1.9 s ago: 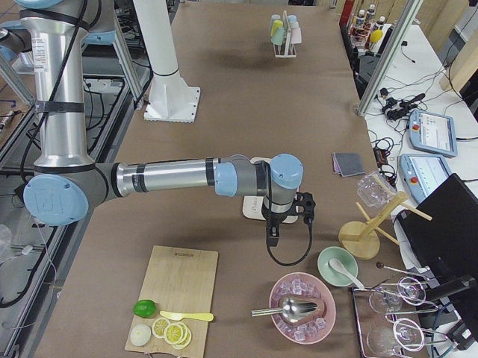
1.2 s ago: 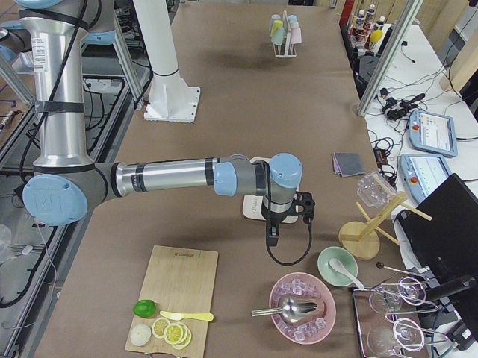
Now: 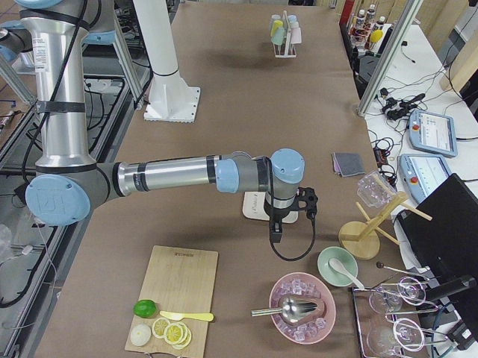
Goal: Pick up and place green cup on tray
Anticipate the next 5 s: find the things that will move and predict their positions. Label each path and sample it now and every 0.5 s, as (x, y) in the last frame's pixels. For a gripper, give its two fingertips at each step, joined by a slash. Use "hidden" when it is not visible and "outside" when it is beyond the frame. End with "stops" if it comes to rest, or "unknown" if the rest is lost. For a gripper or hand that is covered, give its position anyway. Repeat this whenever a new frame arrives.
robot's left gripper: outside outside outside outside outside outside outside/(284, 3) outside/(279, 9) (281, 4)/(271, 14) (278, 7)/(267, 17) (284, 6)/(271, 13)
robot's right gripper: (272, 214)/(273, 239) (273, 214)/(274, 239) (272, 216)/(273, 241) (276, 217)/(276, 241) (277, 213)/(278, 238) (272, 216)/(277, 240) (273, 216)/(278, 240) (281, 205)/(284, 228) (288, 201)/(290, 220) (295, 200)/(293, 220) (286, 202)/(282, 222)

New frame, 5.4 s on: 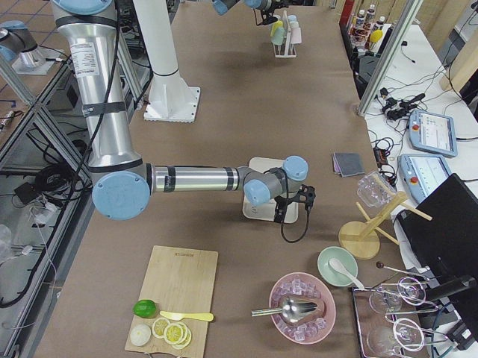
cream rectangular tray: (272, 189) (272, 189) (272, 189) (272, 189) (273, 189) (275, 189) (279, 166) (276, 141) (268, 113) (264, 104) (261, 101)
robot's left gripper: (284, 13)/(272, 17) (280, 27)/(268, 26) (278, 33)/(267, 30) (278, 35)/(268, 31) (278, 43)/(269, 36) (278, 46)/(271, 39) stops
robot's right gripper: (278, 200)/(275, 220) (269, 205)/(265, 225) (265, 211)/(262, 226) (265, 213)/(262, 226) (264, 216)/(262, 225) (263, 219)/(262, 220) (270, 194)/(270, 195) (274, 155)/(275, 156) (266, 131)/(266, 132) (259, 125)/(259, 126) (257, 121)/(257, 122)

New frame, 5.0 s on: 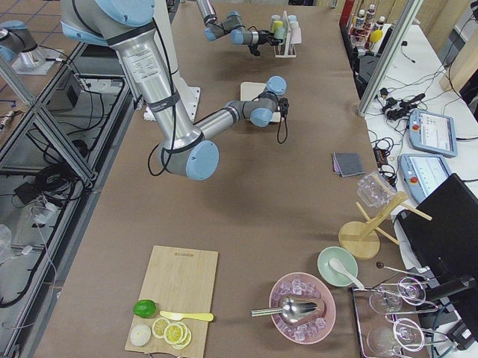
green cup: (279, 35) (280, 34) (280, 32) (280, 29) (280, 26) (282, 21) (284, 16) (286, 15) (286, 19) (286, 25) (282, 41)
robot's left gripper: (280, 44)/(274, 39) (280, 43)/(275, 38) (281, 41)/(275, 36) (281, 38)/(276, 33) (280, 32)/(275, 27) (282, 26)/(277, 21) (285, 26)/(280, 23) (287, 24)/(282, 22) (287, 26)/(283, 29) (286, 31)/(283, 36) (285, 38)/(280, 47)
robot's right gripper: (257, 121)/(257, 122) (256, 121)/(256, 121) (256, 121)/(256, 123) (269, 120)/(267, 135) (286, 145)/(285, 163) (284, 191)/(283, 212) (268, 227)/(267, 252) (269, 233)/(269, 259) (268, 236)/(268, 262) stops

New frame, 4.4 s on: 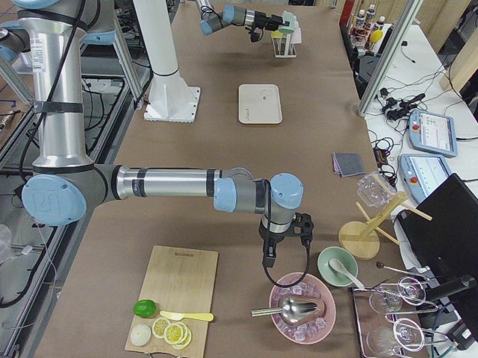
green cup: (287, 22) (282, 39) (276, 52) (268, 64) (263, 74) (263, 80) (262, 85) (261, 88) stops
robot's left gripper: (287, 30)/(283, 34) (285, 36)/(281, 45) (282, 55)/(276, 65) (273, 66)/(263, 75) (266, 77)/(255, 82) (266, 84)/(256, 87) (266, 88)/(256, 91) (264, 90)/(254, 93) (263, 93)/(253, 96) (265, 92)/(253, 96) (269, 89)/(254, 93)

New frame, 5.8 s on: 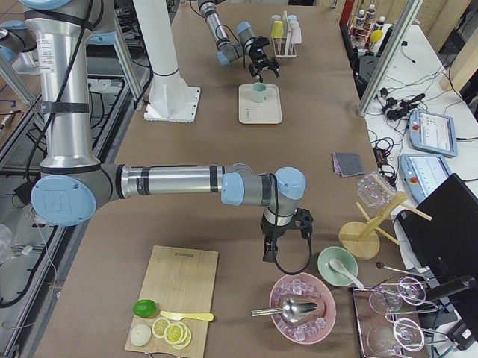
robot's left gripper: (285, 73)/(272, 80) (303, 60)/(291, 71) (313, 40)/(304, 54) (316, 30)/(307, 45) (313, 17)/(305, 30) (293, 1)/(289, 8) outside/(274, 1) outside outside stops
robot's right gripper: (266, 234)/(266, 258) (266, 233)/(267, 257) (268, 232)/(269, 256) (268, 231)/(269, 255) (268, 231)/(269, 255) (267, 231)/(269, 255) (267, 231)/(268, 255) (269, 226)/(268, 250) (271, 223)/(270, 247) stops

